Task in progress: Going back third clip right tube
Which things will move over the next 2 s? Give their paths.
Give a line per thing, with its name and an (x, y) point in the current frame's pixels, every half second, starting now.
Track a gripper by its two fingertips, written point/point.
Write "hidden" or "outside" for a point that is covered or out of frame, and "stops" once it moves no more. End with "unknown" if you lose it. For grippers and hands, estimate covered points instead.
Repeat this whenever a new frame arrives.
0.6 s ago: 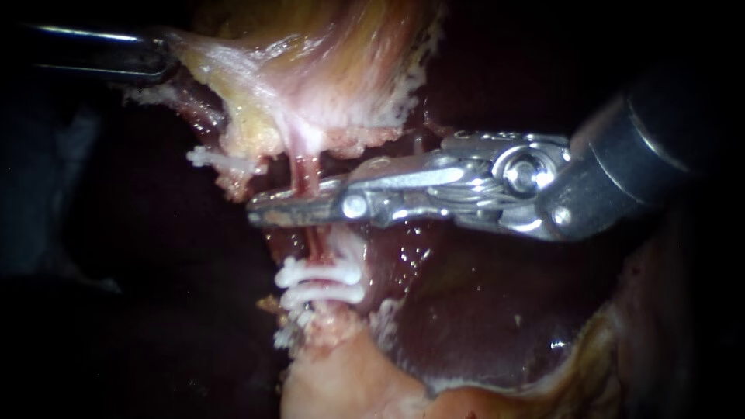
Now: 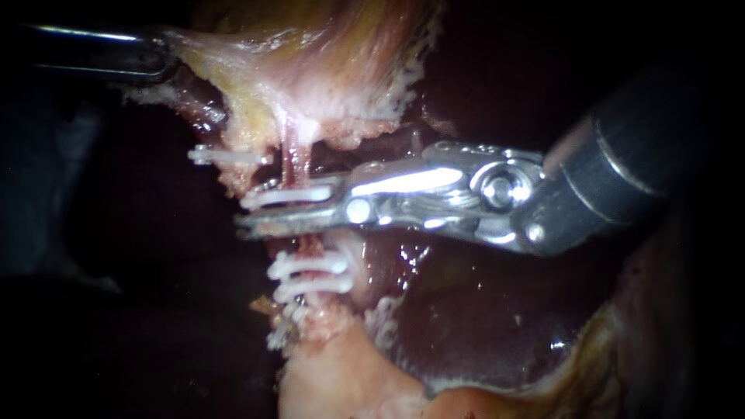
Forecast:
white surgical clip: (289, 197) (298, 185) stops
right gripper: (244, 199)/(239, 228) (269, 171)/(261, 225) (339, 175)/(334, 246) (418, 196)/(416, 277) (436, 199)/(436, 279)

